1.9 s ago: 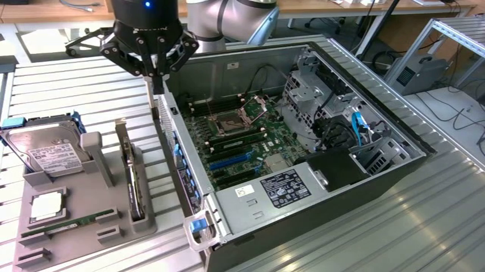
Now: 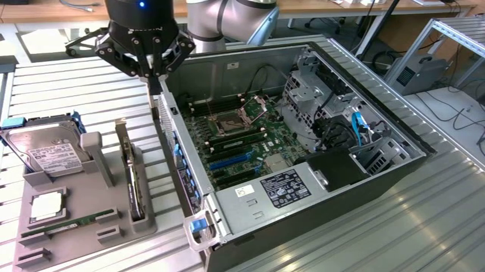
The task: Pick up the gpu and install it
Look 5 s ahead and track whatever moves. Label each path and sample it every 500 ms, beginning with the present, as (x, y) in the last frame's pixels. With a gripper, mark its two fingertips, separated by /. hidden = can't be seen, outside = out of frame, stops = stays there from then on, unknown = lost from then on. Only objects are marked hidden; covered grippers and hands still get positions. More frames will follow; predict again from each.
gripper: (156, 90)/(156, 90) (155, 91)/(155, 91) (154, 91)/(154, 91) (153, 91)/(153, 91) (153, 91)/(152, 91) (149, 92)/(149, 92) (146, 92)/(146, 92) (141, 93)/(140, 93) (137, 94)/(137, 94) stops

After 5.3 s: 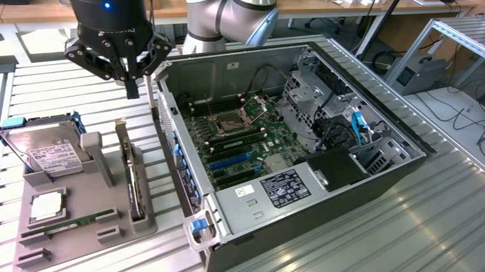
gripper: (134, 94)/(134, 94) (133, 94)/(133, 94) (133, 94)/(132, 94) (132, 94)/(131, 94) (131, 95)/(130, 95) (129, 95)/(128, 95) (126, 95)/(126, 95) (123, 96)/(123, 96) (119, 97)/(119, 97) (116, 97)/(115, 97) (113, 97)/(113, 98)

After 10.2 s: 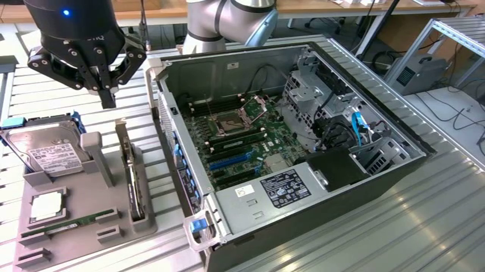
gripper: (110, 103)/(110, 104) (111, 107)/(111, 107) (111, 108)/(111, 108) (112, 109)/(111, 109) (112, 110)/(111, 110) (112, 110)/(111, 110) stops

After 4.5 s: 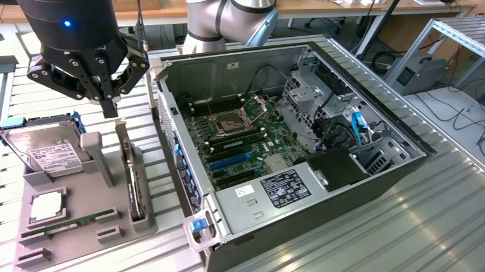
gripper: (112, 113)/(112, 113) (113, 113)/(112, 113) (113, 114)/(112, 114) (113, 114)/(112, 114) (113, 115)/(112, 115) (113, 115)/(113, 115) (113, 116)/(113, 116) (113, 118)/(113, 118) (114, 120)/(114, 120) stops

